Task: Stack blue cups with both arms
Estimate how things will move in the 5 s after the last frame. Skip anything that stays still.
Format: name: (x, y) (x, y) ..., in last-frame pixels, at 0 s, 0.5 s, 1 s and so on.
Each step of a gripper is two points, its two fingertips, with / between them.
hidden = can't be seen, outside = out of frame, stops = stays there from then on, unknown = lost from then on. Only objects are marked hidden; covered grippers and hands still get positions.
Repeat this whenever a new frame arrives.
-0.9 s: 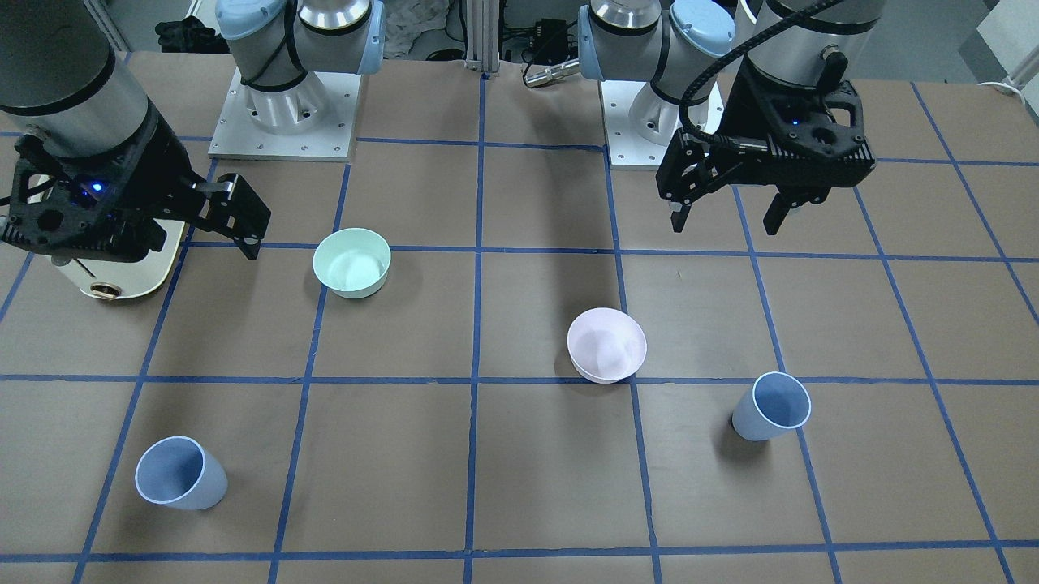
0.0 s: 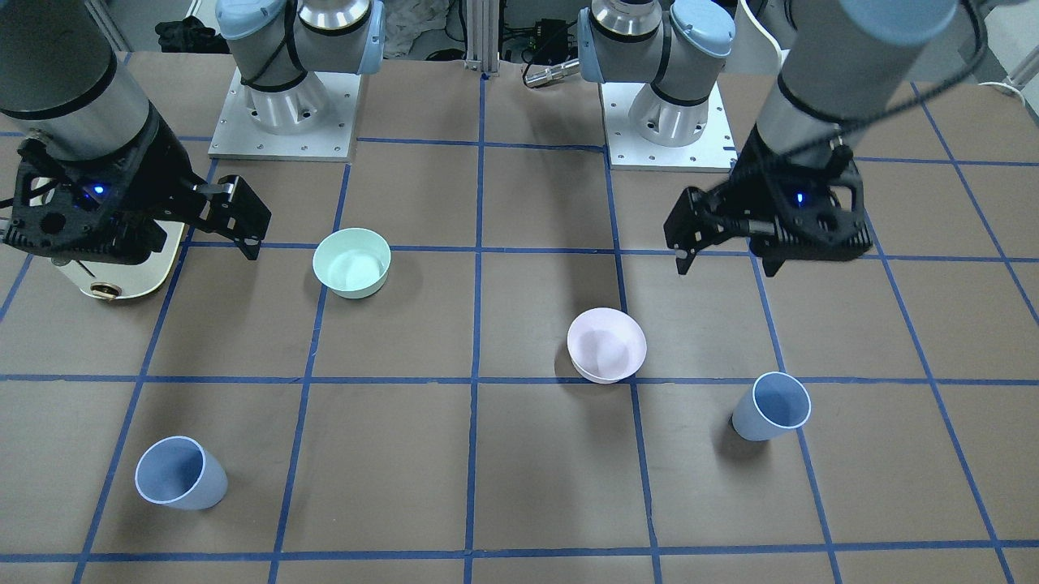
blue cup: (771, 406) (769, 407) (767, 408) (730, 421) (676, 438) (594, 446) (495, 449) (468, 454) stops
blue cup: (180, 472) (180, 472) (180, 472) (180, 472) (180, 472) (180, 472) (180, 472) (181, 472) (192, 461) (258, 446) (349, 433)
robot's left gripper: (765, 278)/(687, 276) (789, 403)/(722, 402) (787, 412)/(728, 414) (761, 415)/(745, 416) (699, 439)/(695, 439) (524, 450)/(520, 451) (457, 455)/(452, 455) (509, 447)/(456, 451) (633, 305)/(551, 309) (678, 245)/(600, 244) (704, 255)/(622, 257)
robot's right gripper: (254, 254)/(168, 246) (256, 261)/(171, 253) (229, 298)/(142, 293) (173, 418)/(87, 413) (167, 463)/(89, 456) (174, 472)/(100, 465) (185, 472)/(115, 465) (178, 473)/(137, 468) (154, 465)/(150, 465) (247, 435)/(243, 434) (414, 392)/(410, 391)

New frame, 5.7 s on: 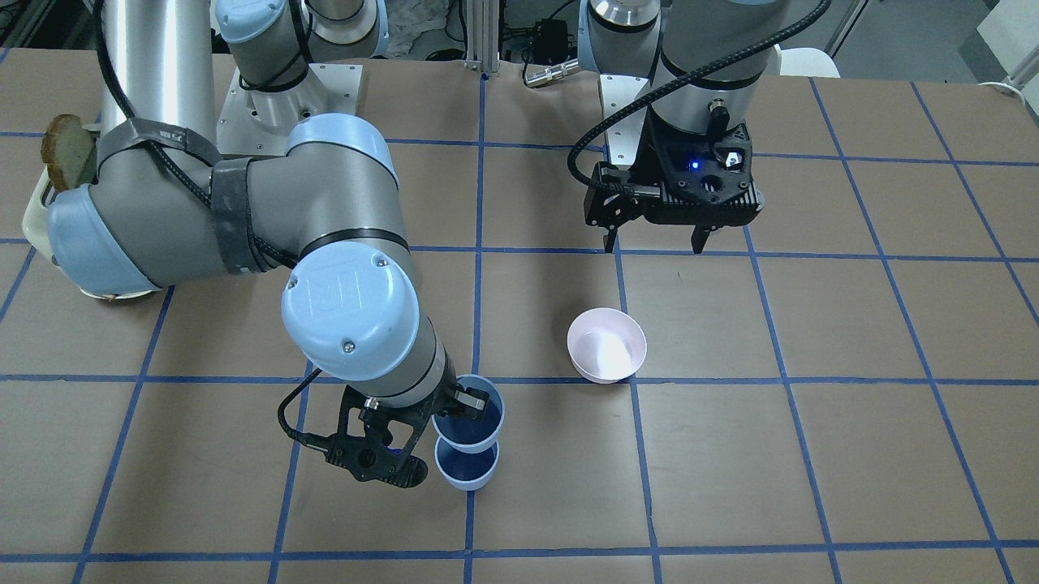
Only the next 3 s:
blue cup: (469, 415) (469, 431) (468, 435) stops
robot's right gripper: (442, 404)/(438, 403) (443, 417)/(439, 416) (447, 419)/(436, 416) (453, 427)/(390, 407) (350, 400)/(271, 386) (275, 315)/(193, 305) (261, 276)/(177, 264)

